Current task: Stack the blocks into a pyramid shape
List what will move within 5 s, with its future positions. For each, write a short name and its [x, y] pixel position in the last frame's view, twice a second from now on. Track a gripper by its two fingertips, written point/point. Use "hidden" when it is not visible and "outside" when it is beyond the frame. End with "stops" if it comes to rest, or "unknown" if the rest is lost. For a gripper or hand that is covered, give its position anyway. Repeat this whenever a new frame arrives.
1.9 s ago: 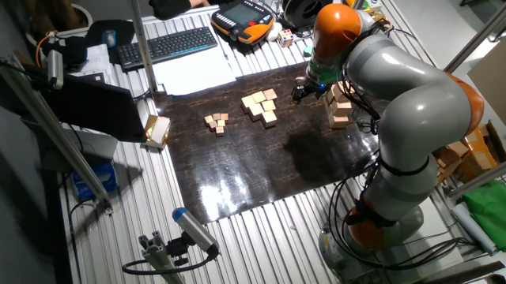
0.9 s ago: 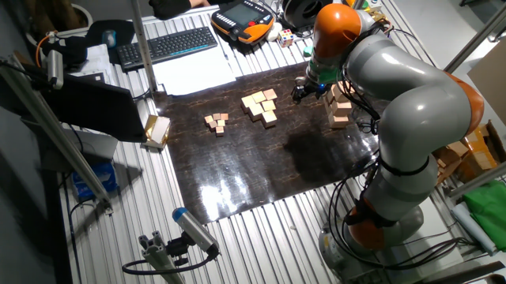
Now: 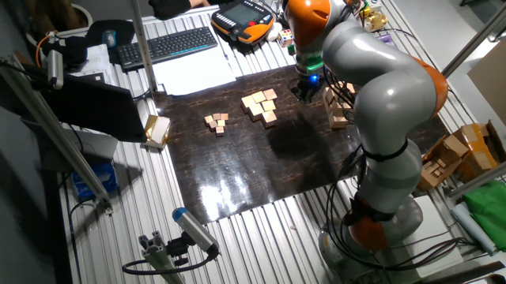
gripper: [302, 103]/[309, 100] [306, 102]/[306, 102] [306, 102]/[306, 102] [305, 102]/[305, 102] [305, 102]/[305, 102] [302, 102]/[302, 102] [281, 103]/[290, 102] [264, 110]/[280, 107] [262, 113]/[279, 109] [261, 117]/[278, 112] [262, 118]/[278, 113]

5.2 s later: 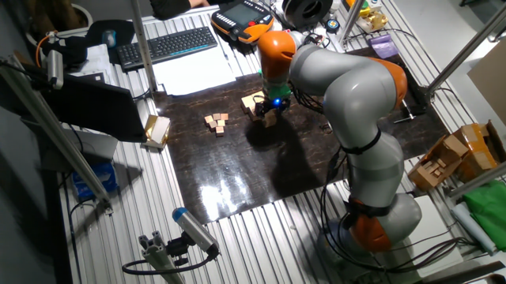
large wooden cube: [269, 119] [269, 119] [269, 119] [270, 119] [274, 118] [278, 118] [288, 118] [298, 118] [301, 121] stops
gripper: [262, 118]/[278, 113] [261, 118]/[278, 113] [261, 118]/[278, 113] [261, 118]/[277, 114] [262, 120]/[276, 116] [267, 119]/[279, 117] [280, 119]/[291, 116] [290, 118]/[301, 115] [294, 122]/[305, 119] stops

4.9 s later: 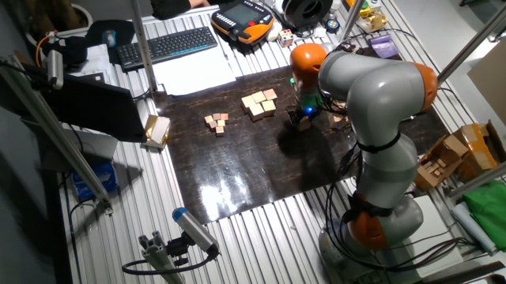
gripper: [296, 124]/[307, 121] [296, 124]/[308, 121] [295, 123]/[309, 119] [288, 116]/[302, 113] [277, 114]/[292, 111] [270, 110]/[285, 107] [266, 107]/[280, 104] stops

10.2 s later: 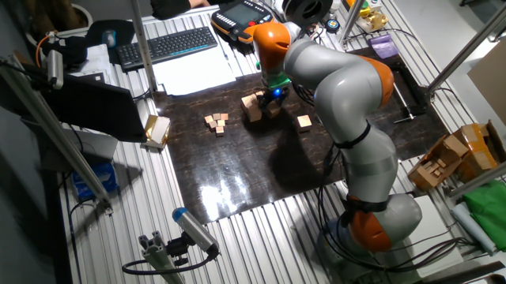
large wooden cube: [272, 110] [273, 108] [277, 106] [287, 104] [295, 104] [300, 108] [301, 110] stops
gripper: [264, 109]/[278, 104] [265, 110]/[277, 105] [270, 107]/[281, 103] [281, 103]/[292, 99] [288, 106]/[300, 103] [292, 110]/[304, 107] stops

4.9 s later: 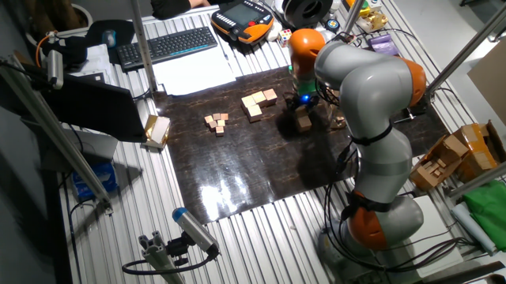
gripper: [292, 113]/[305, 111] [291, 114]/[304, 111] [291, 113]/[305, 110] [289, 110]/[305, 106] [279, 104]/[295, 101] [268, 100]/[285, 98] [256, 105]/[273, 103] [246, 110]/[264, 106] [247, 111]/[265, 107] [247, 113]/[264, 109] [246, 114]/[264, 111]

